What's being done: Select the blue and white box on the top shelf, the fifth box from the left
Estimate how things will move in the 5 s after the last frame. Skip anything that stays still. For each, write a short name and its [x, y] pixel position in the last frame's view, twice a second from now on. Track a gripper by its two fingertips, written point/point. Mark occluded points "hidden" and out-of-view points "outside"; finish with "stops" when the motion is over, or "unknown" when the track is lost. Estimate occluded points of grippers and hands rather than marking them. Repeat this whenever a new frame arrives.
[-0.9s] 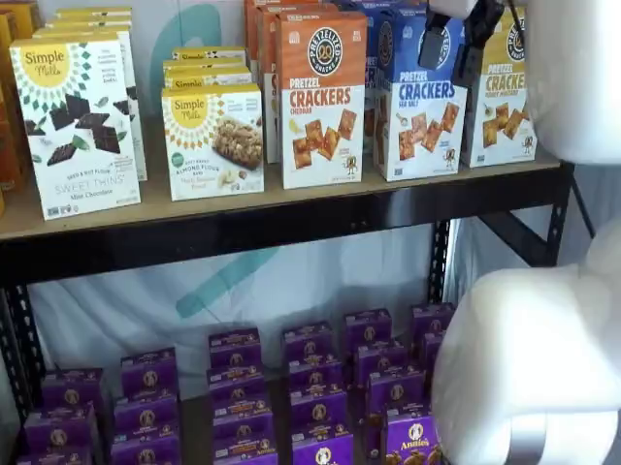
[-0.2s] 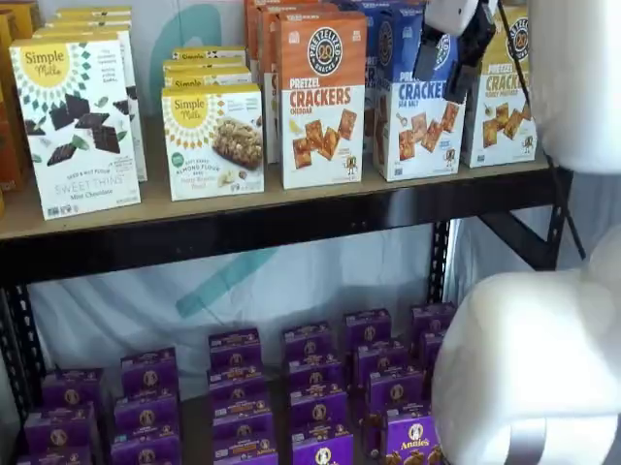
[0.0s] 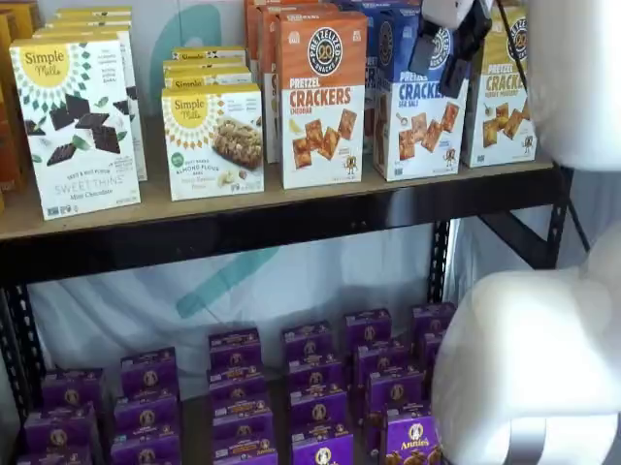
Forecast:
robot gripper: [417, 71]/[448, 94] [405, 51]/[433, 76] [396, 34]/[421, 57] [388, 17]/[410, 40] [384, 7]/[404, 27] [385, 5]/[406, 26] [390, 9]/[410, 30] [394, 16]/[413, 37] [396, 22]/[414, 43] [403, 28]/[420, 50] [407, 30]/[424, 53]

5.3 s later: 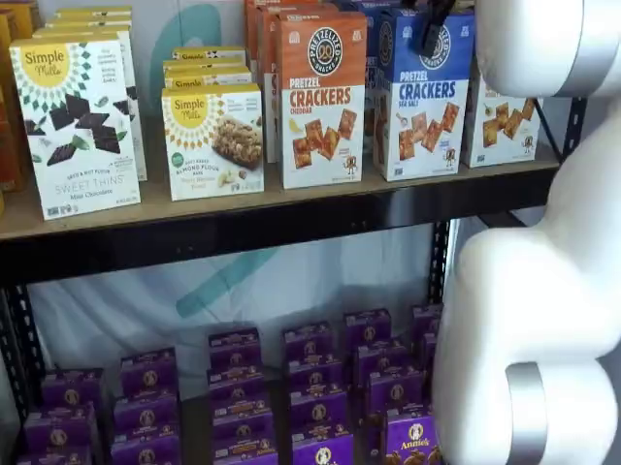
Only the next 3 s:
blue and white pretzel crackers box: [423, 95] [423, 95] [423, 95] [426, 93] [435, 96] [448, 114] [461, 142]
robot gripper: [409, 32]/[427, 54] [409, 34]/[425, 55] [408, 36]/[422, 56] [412, 32]/[425, 52] [421, 32]/[435, 53] [434, 48]/[450, 70] [447, 73]/[466, 96]

